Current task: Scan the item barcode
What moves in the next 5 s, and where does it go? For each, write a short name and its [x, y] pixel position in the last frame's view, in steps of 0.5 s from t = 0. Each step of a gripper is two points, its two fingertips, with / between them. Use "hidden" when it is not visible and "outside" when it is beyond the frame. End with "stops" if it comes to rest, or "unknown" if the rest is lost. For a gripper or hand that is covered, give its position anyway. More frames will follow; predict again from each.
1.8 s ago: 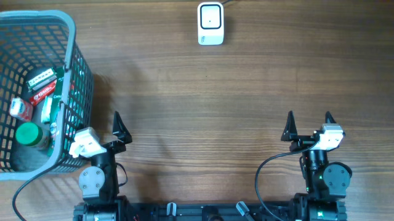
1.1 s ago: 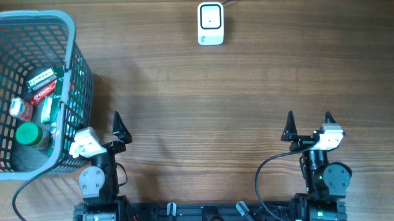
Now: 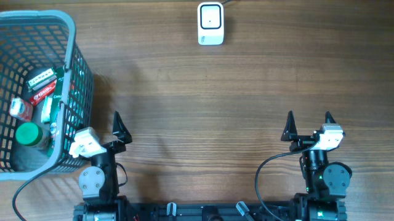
robot's left gripper: [83, 123]/[114, 113] [83, 123]/[114, 113] [83, 123]/[114, 113] [83, 123]/[114, 113] [126, 114]/[155, 125] [100, 76]/[134, 79] [1, 93]/[26, 59] [23, 146]/[30, 114] [37, 150]/[42, 120] [41, 151]/[46, 133] outside

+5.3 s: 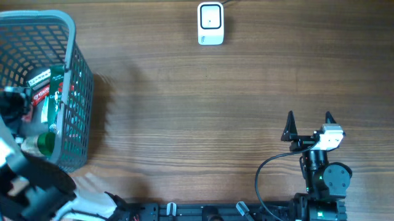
jar with green lid: [38, 144] [40, 144] [42, 144] hidden [206, 82] [216, 100] [219, 103] stops
robot's left gripper: [22, 135]/[30, 102] [46, 162]/[56, 134] [44, 156]/[50, 140] [39, 63]/[48, 43] [207, 91]/[224, 88] [205, 83]/[236, 83] outside [27, 122]/[33, 92] [23, 125]/[30, 98] [15, 118]/[23, 101] [10, 115]/[16, 103]

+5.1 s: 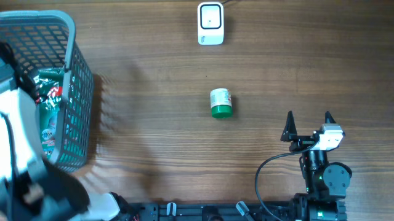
small red and white pack: hidden [159, 47] [174, 64] [189, 82] [204, 100] [204, 100] [204, 100] [204, 100] [204, 100] [206, 102] [211, 108]
green 3M gloves packet: [55, 115] [55, 115] [55, 115] [55, 115] [55, 115] [53, 115] [49, 114] [43, 71] [109, 45] [207, 59] [203, 78]
robot's left gripper: outside/[3, 91] [140, 41]/[155, 34] [195, 92]/[218, 88] [7, 52]/[34, 14] [17, 109]/[33, 81] [37, 116]/[62, 100] [53, 109]/[53, 109] outside [125, 49]/[125, 49] [215, 60]/[215, 60] [175, 61]/[175, 61]

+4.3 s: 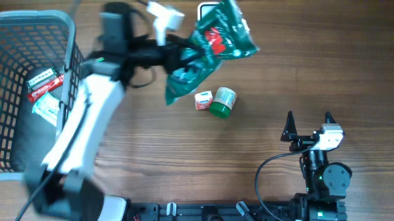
jar with green lid: [223, 103] [227, 103] [231, 104] [231, 105] [229, 106] [228, 107] [228, 107] [228, 107] [229, 106] [232, 105] [233, 104]
small red and white pack: [204, 100] [209, 106] [214, 112] [215, 116] [214, 118] [214, 120] [214, 120] [214, 120] [214, 119] [217, 118] [219, 117]
green 3M gloves packet: [209, 52] [205, 70] [200, 89] [193, 99] [186, 103] [179, 106] stops
light teal wipes pack: [50, 110] [50, 110] [50, 110] hidden hidden hidden hidden [116, 54] [198, 101] [201, 117] [200, 117]
robot's left gripper: [204, 49]/[204, 49] [187, 54]/[187, 54] [182, 83]/[182, 83] [130, 43]/[164, 35] [19, 121]/[29, 87] [51, 124]/[62, 99] [59, 113]/[59, 112] [73, 59]/[73, 59] [200, 117]/[201, 117] [195, 127]/[222, 119] [106, 68]/[138, 49]

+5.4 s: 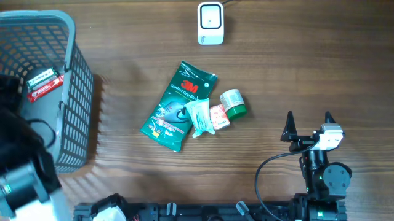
red Nescafe stick sachet: [47, 89] [47, 89] [47, 89] [47, 89] [51, 93] [59, 104] [58, 112] [62, 115] [67, 118] stops
robot's left gripper: outside [31, 106]/[38, 76] [37, 103]/[41, 77] [40, 78]/[41, 71] [57, 77]/[57, 77] [63, 89]/[63, 89] [40, 111]/[42, 87] [56, 123]/[59, 102] [59, 118]/[59, 118] [59, 122]/[59, 122] [53, 116]/[53, 116]

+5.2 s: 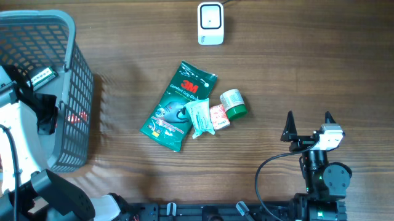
red Nescafe stick sachet: [67, 120] [67, 120] [51, 102] [35, 83] [116, 76] [236, 77] [242, 84] stops
robot's left gripper: [54, 117]/[54, 117] [43, 123]/[47, 100] [62, 132]/[66, 117] [32, 88]/[32, 88] [122, 62]/[122, 62] [243, 79]/[243, 79] [230, 79]/[252, 76] [164, 82]/[197, 74] [38, 97]/[64, 65] outside [19, 76]/[19, 76]

